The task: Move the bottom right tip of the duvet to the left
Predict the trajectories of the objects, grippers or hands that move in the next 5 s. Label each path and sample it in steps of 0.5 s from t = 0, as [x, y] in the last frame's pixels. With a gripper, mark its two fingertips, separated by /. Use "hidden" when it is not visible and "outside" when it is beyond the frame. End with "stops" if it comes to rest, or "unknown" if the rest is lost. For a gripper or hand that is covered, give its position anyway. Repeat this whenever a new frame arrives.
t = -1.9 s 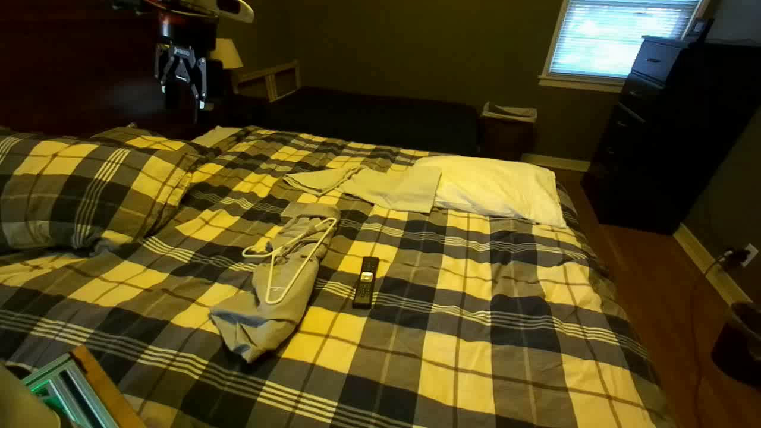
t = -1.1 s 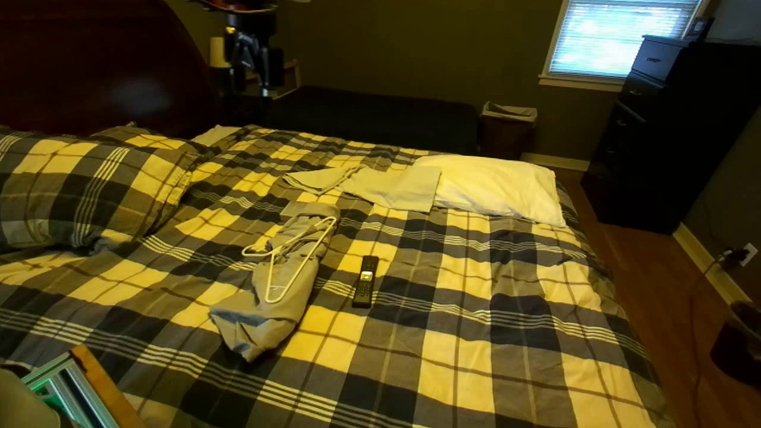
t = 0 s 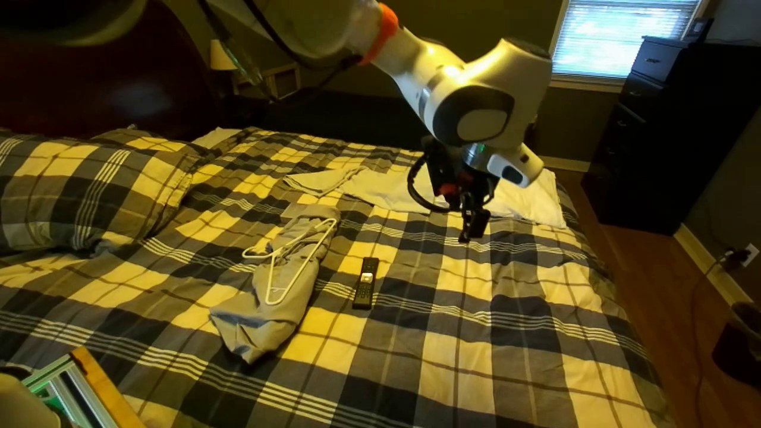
gripper: [463, 242]/[454, 211] [488, 306]/[487, 271] [496, 303]/[498, 268] [531, 343]/[544, 312] [555, 406]/[578, 379] outside outside outside outside/[585, 415] outside/[575, 424] outside

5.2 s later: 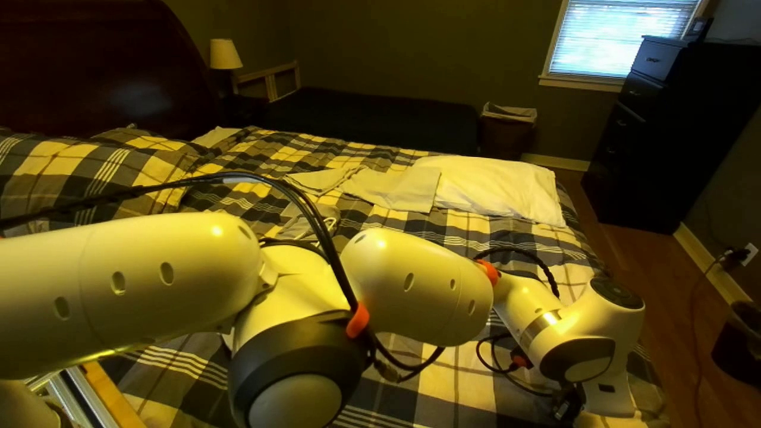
plaid duvet: [345, 290] [345, 290] [345, 290] [345, 290] [344, 290] [341, 290] [337, 289] [336, 289] [327, 288] [308, 285] [292, 284]
gripper: [565, 426]/[566, 425] [544, 369]/[544, 368] [513, 354]/[512, 353] [501, 350]/[500, 349] [502, 344]/[501, 343] [478, 313]/[477, 312] [435, 287]/[434, 287] [436, 287]/[435, 287] [416, 255]/[415, 255] [357, 215]/[356, 215] [308, 202]/[308, 203]

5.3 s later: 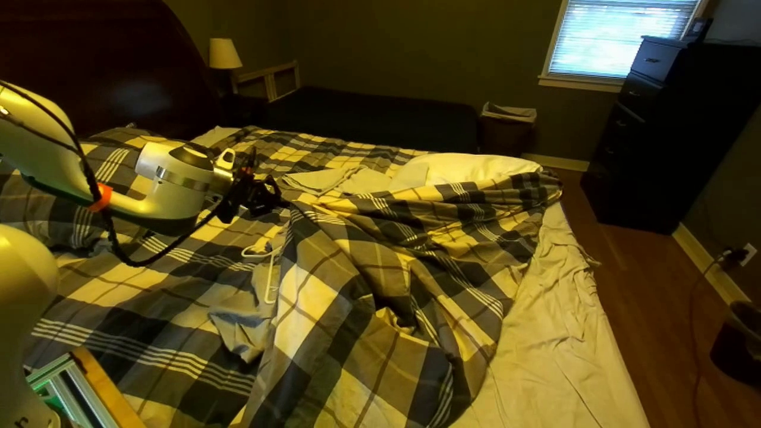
gripper: [288, 205]/[288, 206] [246, 200]/[242, 210] [324, 208]/[309, 230] [398, 233]/[372, 255] [436, 237]/[404, 256] [432, 245]/[400, 261] [417, 257]/[381, 265] [444, 279]/[407, 279] [454, 299]/[419, 297] [432, 292]/[401, 287] [420, 304]/[391, 297]

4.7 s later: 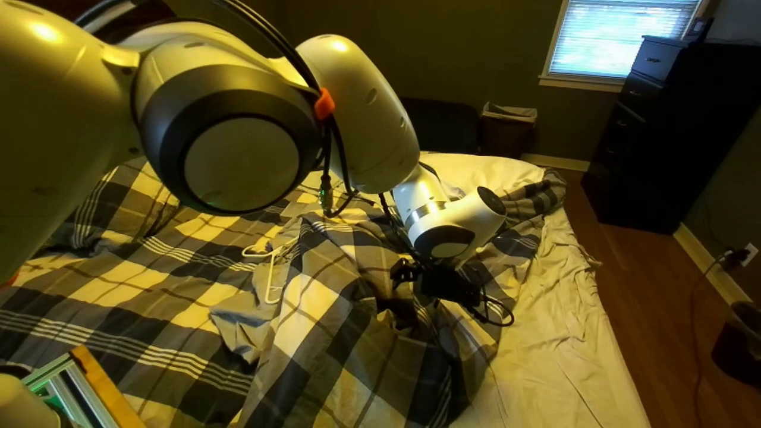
plaid duvet: [279, 284] [279, 284] [279, 284] [279, 284] [279, 283] [275, 282] [271, 281] [261, 274] [252, 266] [244, 259] [240, 251]
gripper: [425, 297]/[395, 289] [413, 306]/[390, 301] [397, 297]/[392, 296] [402, 259]/[400, 259] [367, 209]/[365, 209] [296, 194]/[294, 196] [274, 197]/[272, 199] [239, 170]/[238, 171] [192, 134]/[191, 136] [175, 106]/[175, 108] [162, 67]/[162, 69]

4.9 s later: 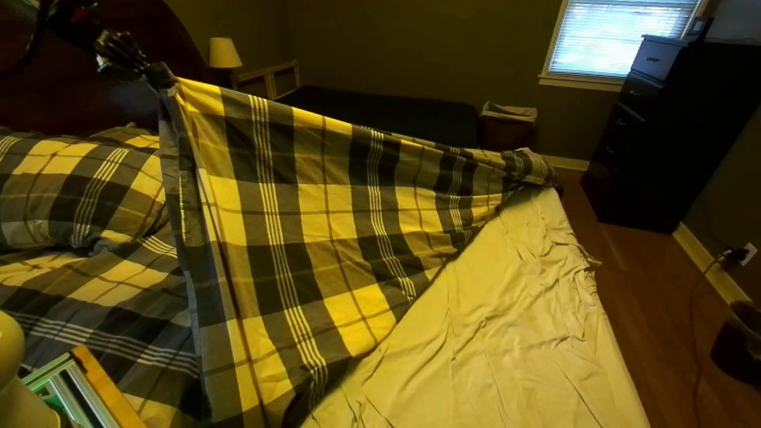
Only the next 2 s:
plaid duvet: [240, 253] [238, 247] [237, 253] [236, 261] [235, 269]
gripper: [163, 80]/[162, 82] [189, 52]/[188, 54] [235, 73]/[235, 75] [262, 112]/[262, 114] [248, 150]/[249, 151]

